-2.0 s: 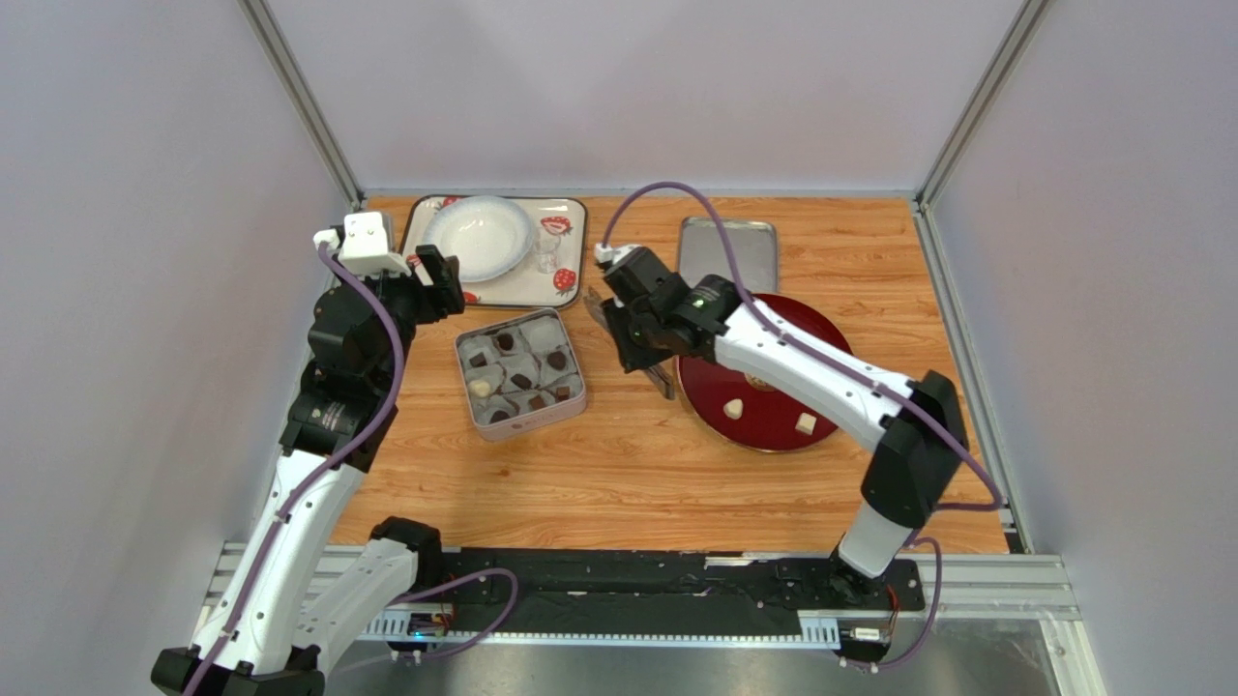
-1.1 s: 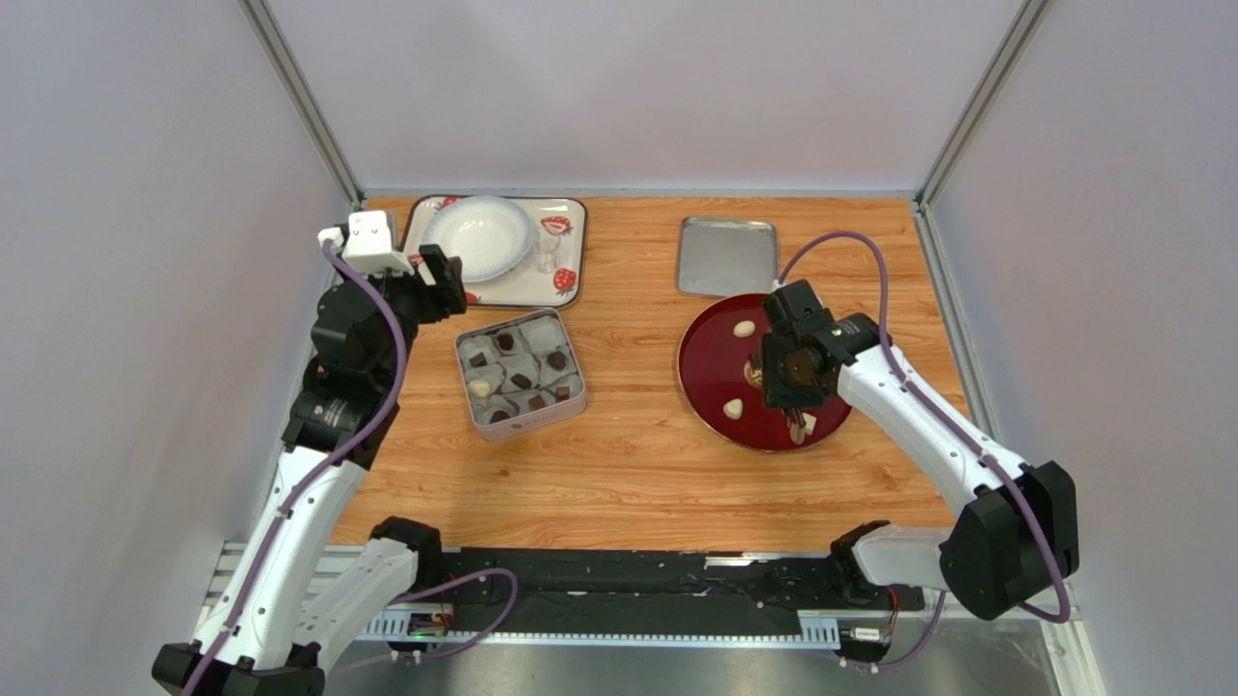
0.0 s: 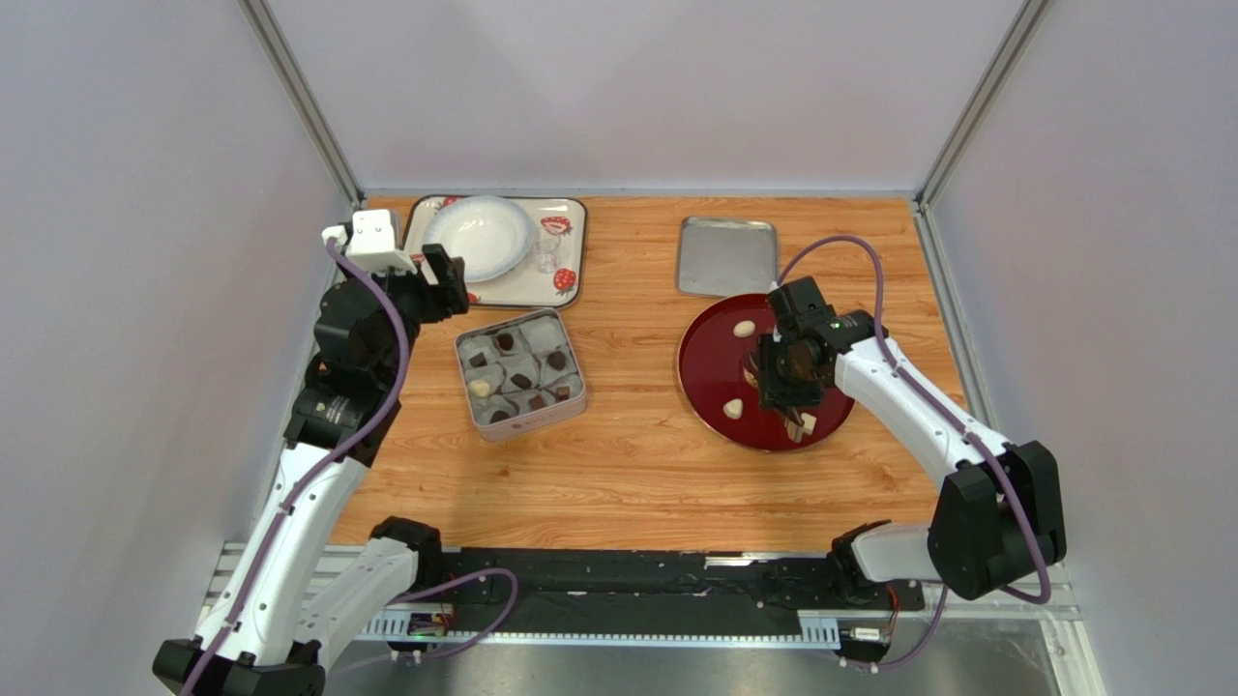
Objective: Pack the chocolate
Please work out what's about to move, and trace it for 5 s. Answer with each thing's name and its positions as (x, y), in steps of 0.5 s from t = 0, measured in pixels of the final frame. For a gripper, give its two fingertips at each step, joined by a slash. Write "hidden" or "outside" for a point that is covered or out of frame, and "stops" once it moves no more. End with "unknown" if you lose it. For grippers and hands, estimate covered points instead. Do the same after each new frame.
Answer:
wooden tongs: (776, 391) (768, 392) (692, 356) (614, 354) (580, 359) (580, 363) (621, 321) (831, 334) (886, 364) (892, 393) (890, 404)
dark chocolate piece: (743, 360) (743, 360) (654, 314) (571, 319) (536, 330) stops
robot's right gripper: (764, 405)/(783, 406) (760, 405)/(773, 405) (692, 372)/(704, 369) (593, 359)/(603, 354) (579, 373)/(590, 367) (576, 373)/(592, 364) (602, 338)/(614, 334) (809, 335)/(822, 338) (883, 374)/(894, 382) (875, 405)/(889, 415) (871, 411)/(897, 430)

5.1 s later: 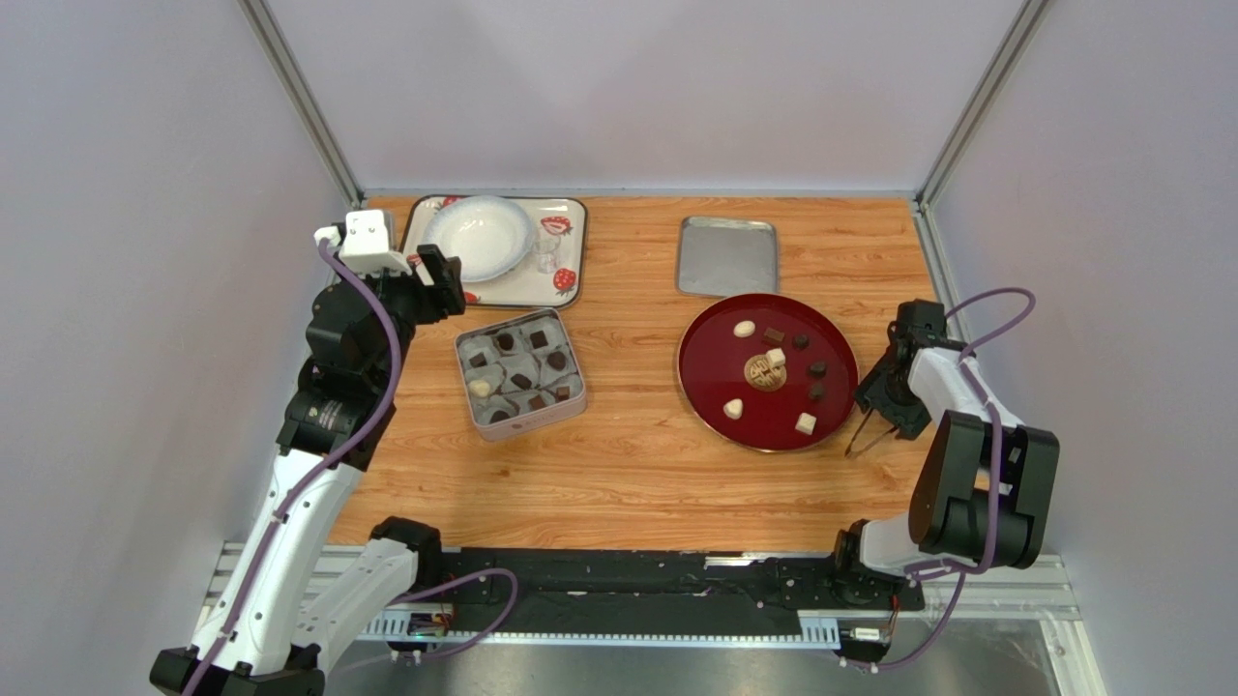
square tin lid with rabbit picture: (727, 255) (727, 255) (727, 255) (727, 255) (728, 256) (729, 257) (729, 257) (724, 256) (699, 251) (667, 248) (661, 267)
robot's left gripper: (404, 262)/(455, 258) (404, 262)/(455, 258) (413, 262)/(463, 259) (422, 263)/(471, 261) (424, 268)/(473, 265) (424, 268)/(473, 265) (423, 266)/(472, 263) (424, 266)/(474, 264) (423, 266)/(476, 264) (431, 268)/(483, 266) (485, 270)/(529, 267)
robot's right gripper: (869, 410)/(898, 432) (867, 396)/(900, 422) (825, 313)/(859, 330) (788, 274)/(808, 281) (764, 272)/(777, 276) (766, 268)/(778, 271) (779, 263)/(791, 267) (773, 272)/(782, 275) (748, 271)/(748, 271) (719, 251)/(719, 251) (717, 291)/(717, 291)

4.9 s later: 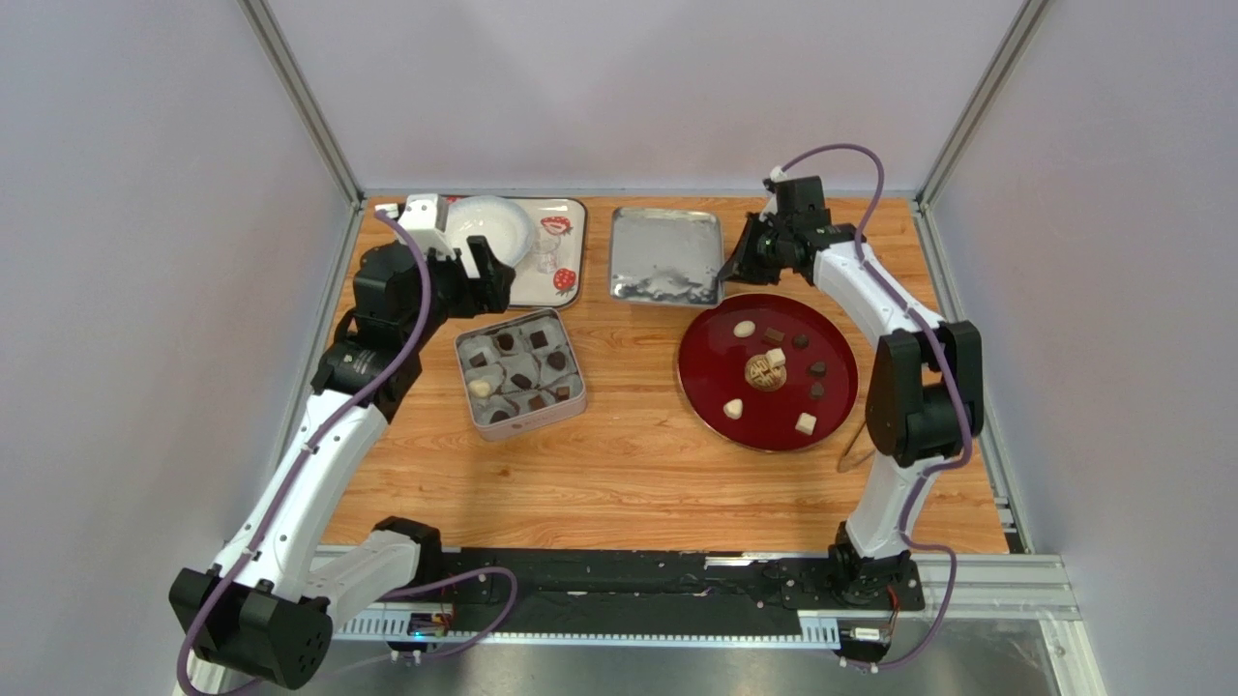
square tin lid with rabbit picture: (665, 257) (646, 299) (646, 317) (645, 329) (638, 320) (631, 308) (637, 307) (647, 314) (655, 322) (665, 320) (687, 312)
robot's left gripper: (464, 271)/(511, 270) (546, 281)/(581, 277) (583, 317)/(612, 313) (611, 337)/(615, 336) (603, 322)/(606, 324) (593, 313)/(597, 316) (611, 323)/(613, 327) (627, 324)/(630, 327) (639, 334)/(641, 338) (644, 343)/(653, 360) (639, 364)/(658, 395)
robot's right gripper: (721, 275)/(721, 275) (710, 318)/(710, 318) (709, 340)/(709, 340) (708, 351)/(710, 352) (700, 340)/(728, 348) (700, 311)/(730, 319) (697, 294)/(726, 318) (688, 287)/(716, 321) (686, 297)/(700, 316) (691, 302)/(693, 306) (703, 292)/(704, 295)

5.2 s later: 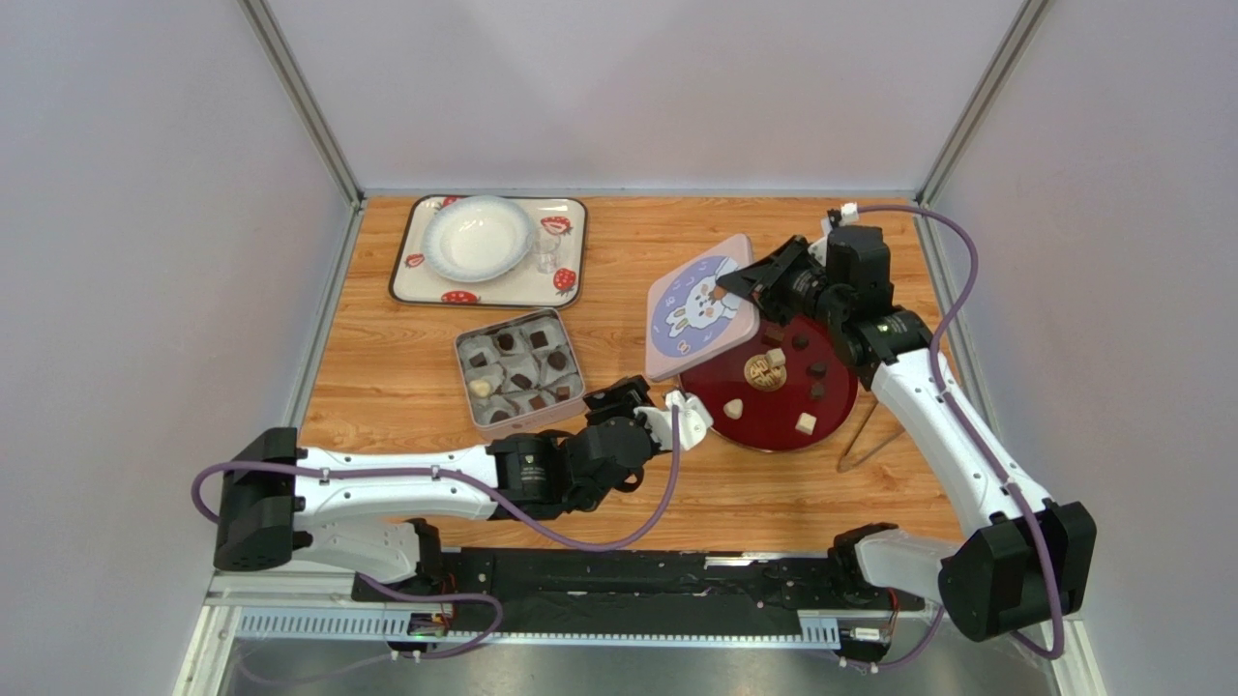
dark chocolate piece: (538, 338) hidden (538, 338) (551, 339) (569, 340) hidden hidden hidden hidden hidden hidden
square tin lid with rabbit picture: (700, 307) (693, 321) (672, 344) (669, 345) (666, 347) (653, 350) (605, 358) (582, 361) (587, 366) stops
square pink chocolate tin: (520, 373) (520, 373) (520, 373) (531, 372) (557, 374) (607, 389) (607, 389) (608, 389) (612, 389) (618, 389) (623, 390)
robot's left gripper: (628, 379)/(650, 411) (526, 342)/(574, 354) (425, 377)/(468, 352) (449, 355)/(488, 331) (506, 344)/(542, 328) (545, 359)/(573, 337) (482, 351)/(508, 322) (508, 371)/(537, 346) (535, 372)/(565, 349) (545, 370)/(575, 350) (530, 372)/(562, 351)
robot's right gripper: (719, 281)/(721, 283) (709, 295)/(711, 297) (687, 317)/(688, 319) (684, 320)/(686, 321) (681, 320)/(683, 321) (666, 325)/(668, 326) (605, 337)/(606, 339) (596, 337)/(599, 338) (605, 345)/(607, 346) (612, 359)/(617, 362) (615, 358)/(619, 360)

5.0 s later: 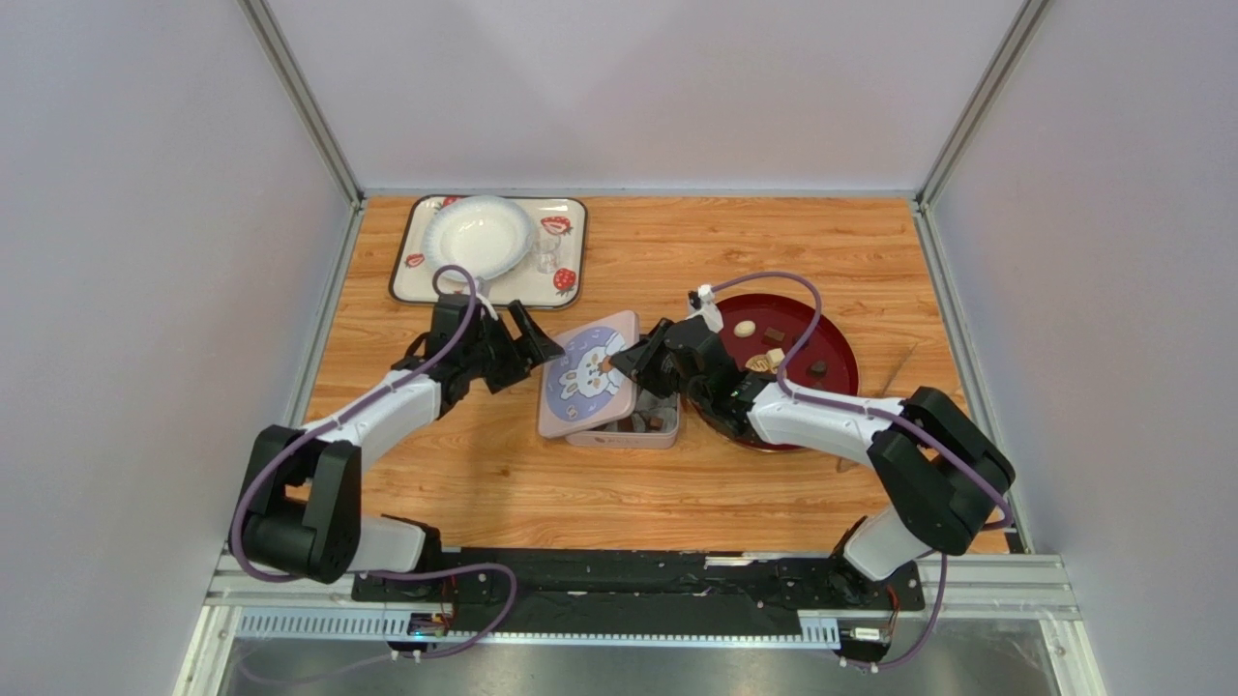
square tin lid with rabbit picture: (588, 375) (592, 373) (607, 375) (613, 377) (618, 380) stops
robot's left gripper: (530, 372)/(562, 351) (549, 375)/(577, 354) (559, 375)/(586, 354) (564, 376)/(592, 356) (564, 376)/(594, 358) stops
robot's right gripper: (615, 358)/(619, 360) (621, 357)/(626, 360) (632, 365)/(648, 373) (638, 365)/(662, 376) (644, 368)/(677, 379) (651, 369)/(686, 379) (667, 373)/(693, 382) (677, 374)/(686, 378) (677, 370)/(683, 373) (672, 374)/(682, 380) (684, 353)/(696, 361)

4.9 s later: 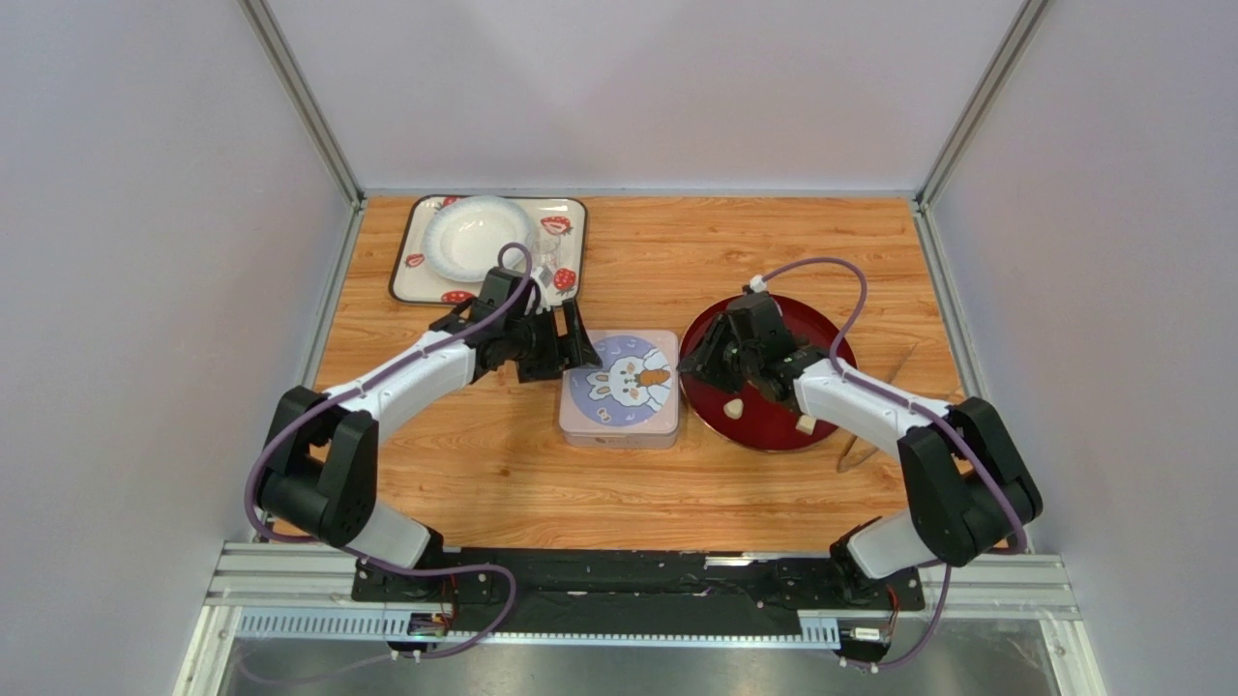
robot's left gripper: (563, 375)/(601, 364) (563, 373)/(602, 363) (563, 376)/(602, 367) (560, 375)/(599, 366) (555, 399)/(593, 392) (558, 428)/(588, 422) (563, 429)/(585, 421) (566, 429)/(582, 419) (546, 422)/(560, 416) (561, 417)/(566, 416) (564, 417)/(564, 417)
robot's right gripper: (681, 365)/(694, 372) (674, 339)/(687, 346) (680, 340)/(681, 341) (685, 352)/(691, 356) (679, 389)/(691, 396) (669, 414)/(680, 420) (668, 419)/(677, 426) (671, 418)/(681, 424) (677, 417)/(688, 422) (685, 411)/(697, 415) (692, 416)/(700, 418)

